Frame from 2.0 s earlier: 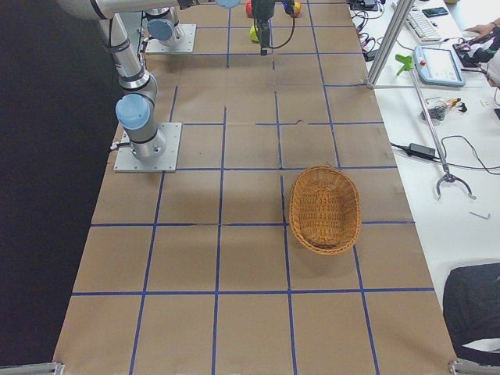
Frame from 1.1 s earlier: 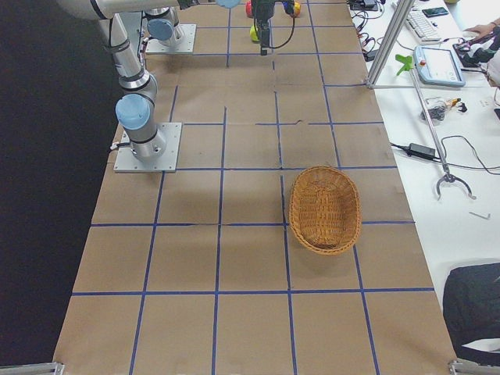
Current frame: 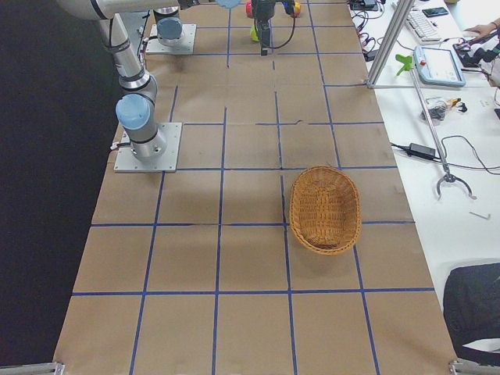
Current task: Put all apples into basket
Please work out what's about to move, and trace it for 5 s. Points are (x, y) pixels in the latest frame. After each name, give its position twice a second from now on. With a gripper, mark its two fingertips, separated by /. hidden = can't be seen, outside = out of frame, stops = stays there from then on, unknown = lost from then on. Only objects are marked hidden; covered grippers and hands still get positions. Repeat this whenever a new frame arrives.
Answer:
green apple: (255, 34) (256, 33) (256, 33) (259, 32) (273, 28) (275, 58) (277, 73) (277, 77) stops
robot's left gripper: (258, 13)/(260, 22) (258, 21)/(260, 30) (257, 26)/(258, 34) (258, 28)/(260, 34) (271, 24)/(271, 31) (276, 55)/(274, 62) (278, 72)/(275, 80) (283, 60)/(280, 71) (281, 6)/(283, 16) outside outside
robot's right gripper: (261, 41)/(264, 55) (261, 41)/(264, 55) (261, 41)/(264, 55) (261, 41)/(264, 55) (261, 40)/(264, 55) (261, 40)/(264, 55) (261, 40)/(264, 55) (261, 41)/(264, 56) (268, 48)/(270, 63) (282, 52)/(282, 66) (284, 56)/(283, 69)

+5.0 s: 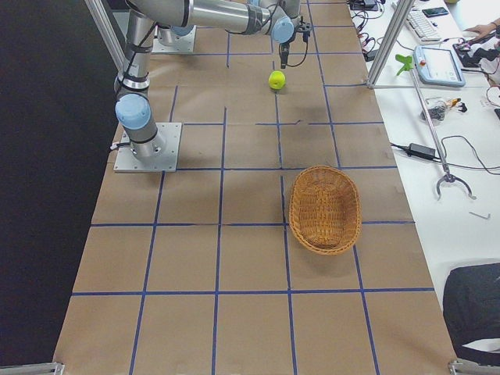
green apple: (277, 80) (277, 80) (277, 80) (287, 94) (301, 114) (314, 140) (321, 195) (321, 215) (321, 234) stops
red apple: hidden hidden (252, 9) (254, 9) (258, 8) (262, 13) (270, 49) (274, 65) (279, 80) stops
robot's left gripper: outside outside/(257, 6) (258, 3)/(255, 11) (252, 5)/(250, 13) (254, 5)/(252, 12) (262, 10)/(261, 19) (269, 45)/(268, 55) (281, 75)/(279, 85) (279, 75)/(276, 85) (280, 70)/(278, 82) (292, 28)/(293, 38)
robot's right gripper: (284, 55)/(283, 68) (282, 67)/(280, 79) (280, 74)/(278, 85) (284, 72)/(283, 81) (303, 88)/(303, 99) (317, 135)/(320, 148) (322, 187)/(327, 203) (321, 220)/(327, 237) (321, 224)/(327, 242) (319, 212)/(328, 235) (316, 157)/(325, 178)

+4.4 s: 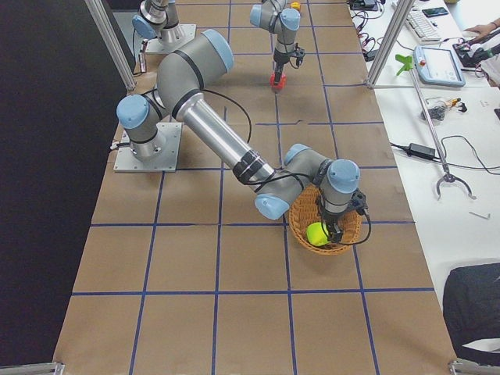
red apple: (277, 82) (277, 82) (277, 82) (277, 82) (277, 83) (277, 83) (281, 86) (288, 89) (298, 106) (311, 150) (320, 194)
red-yellow apple: (295, 9) hidden hidden hidden hidden (295, 9) (296, 8) (299, 6) (297, 14) (288, 43) (284, 74)
robot's left gripper: (279, 72)/(276, 84) (290, 40)/(290, 51) outside outside outside/(295, 2) (297, 1)/(296, 8) (295, 5)/(294, 12) (297, 6)/(297, 11) (300, 7)/(299, 12) (288, 41)/(287, 47) (285, 71)/(283, 78)
robot's right gripper: (320, 216)/(329, 239) (316, 172)/(325, 194) (315, 104)/(320, 122) (300, 66)/(300, 80) (287, 66)/(281, 78) (280, 75)/(273, 86) (282, 78)/(275, 88) (286, 77)/(281, 87) (304, 96)/(303, 109) (312, 141)/(315, 157) (321, 185)/(326, 202)

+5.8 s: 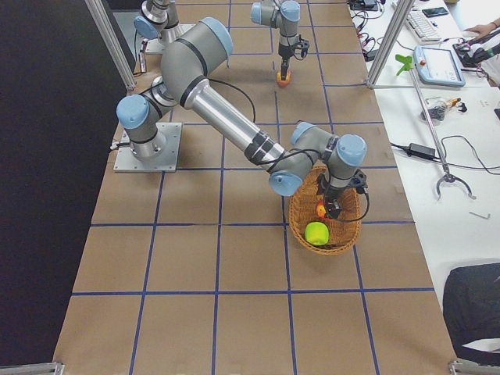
red apple: (327, 209) (332, 210) (338, 211) stops
red-yellow apple: (284, 77) (284, 77) (284, 77) (283, 78) (283, 78) (283, 79) (296, 84) (311, 97) (324, 145) (328, 176) (323, 189)
robot's left gripper: (286, 68)/(284, 79) (290, 42)/(289, 54) outside/(287, 6) outside outside stops
robot's right gripper: (319, 195)/(326, 217) (318, 163)/(325, 183) (313, 99)/(316, 115) (300, 68)/(299, 82) (292, 63)/(289, 75) (285, 70)/(283, 81) (290, 71)/(288, 78) (312, 89)/(312, 99) (325, 139)/(329, 151) (324, 178)/(331, 191) (315, 184)/(322, 199)

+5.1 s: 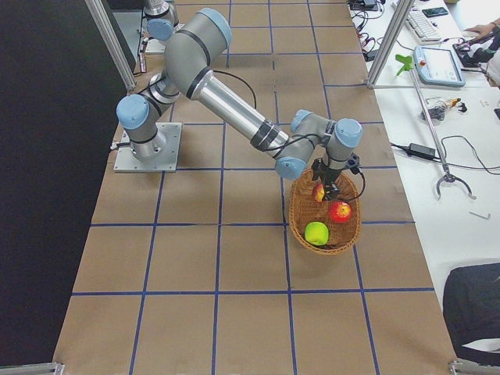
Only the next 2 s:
robot's right gripper: (315, 182)/(323, 199) (312, 154)/(322, 173) (293, 87)/(298, 104) (274, 49)/(273, 64) (272, 43)/(270, 59)

